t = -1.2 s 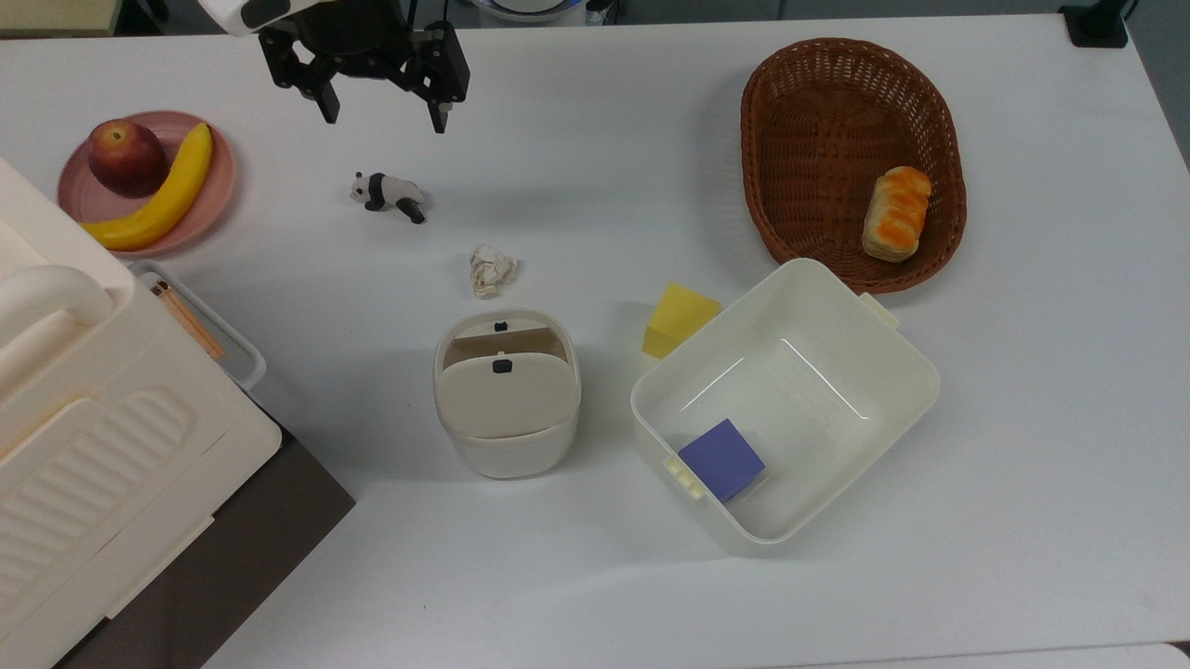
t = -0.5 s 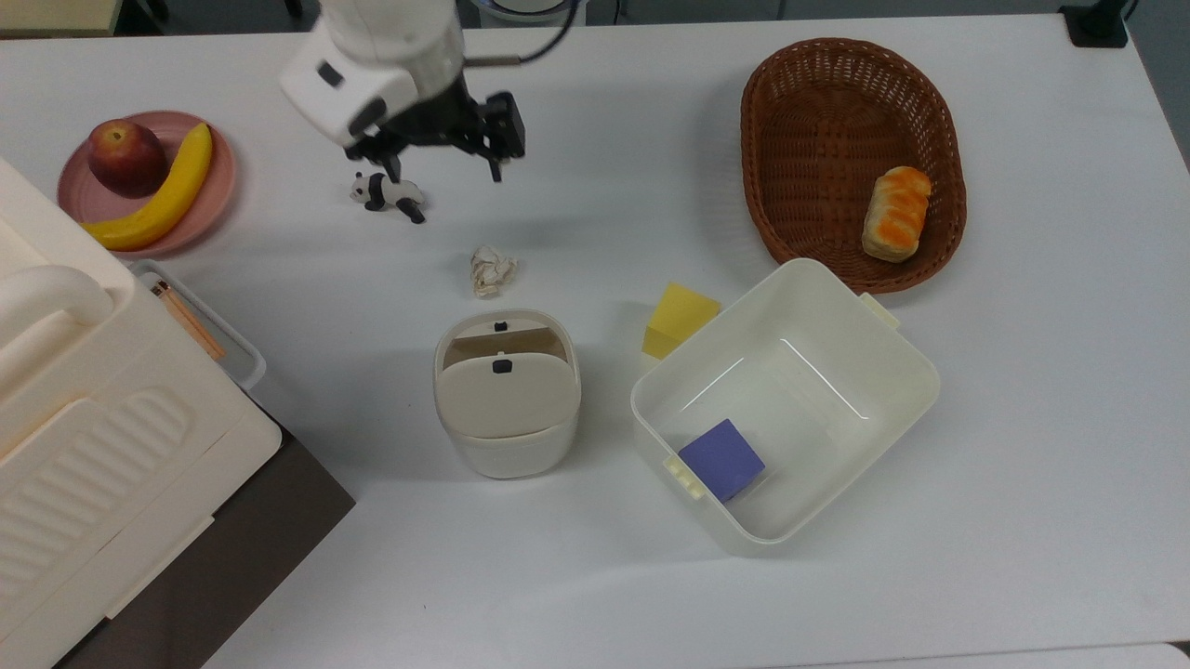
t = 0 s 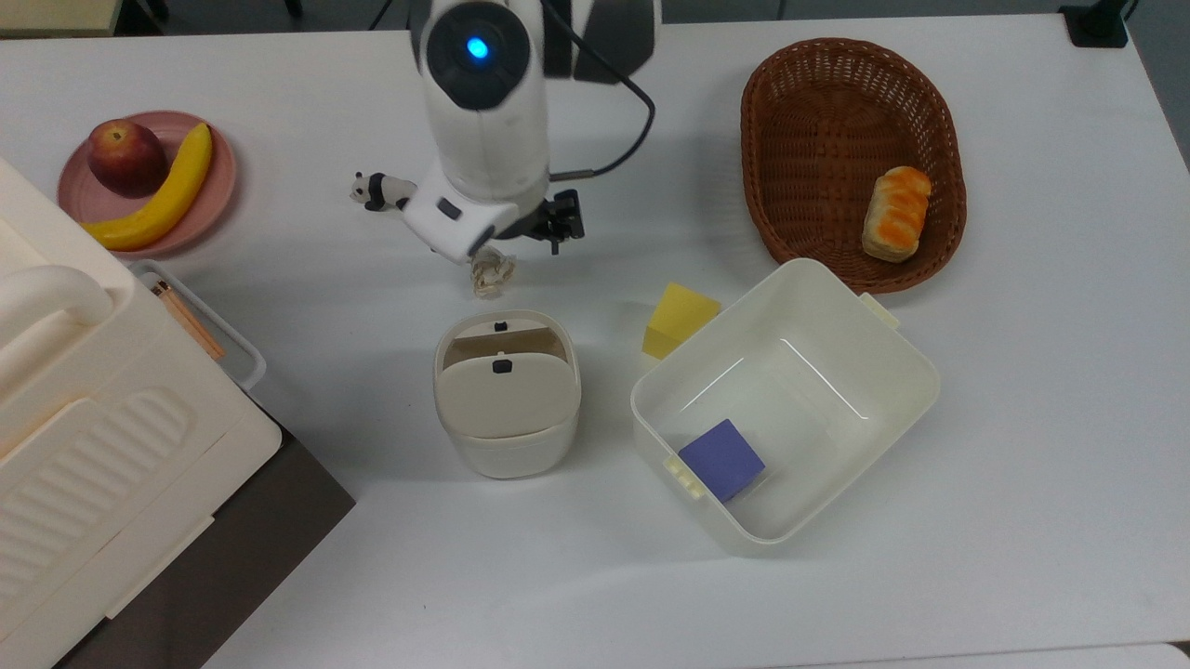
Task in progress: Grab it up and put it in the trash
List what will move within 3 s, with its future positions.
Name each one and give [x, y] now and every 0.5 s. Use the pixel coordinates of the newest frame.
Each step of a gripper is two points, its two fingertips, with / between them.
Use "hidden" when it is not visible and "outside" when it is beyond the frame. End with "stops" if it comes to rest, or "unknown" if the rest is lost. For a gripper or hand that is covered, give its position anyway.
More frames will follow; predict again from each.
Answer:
crumpled paper ball: [491, 271] [491, 271] hidden hidden [465, 250] [479, 277] [506, 359]
gripper: [471, 254]/[552, 246] [482, 275]/[550, 266] [510, 275]/[516, 274] [508, 273]/[509, 273] [478, 260]/[479, 260] [487, 283]/[488, 283] [486, 336]/[535, 340]

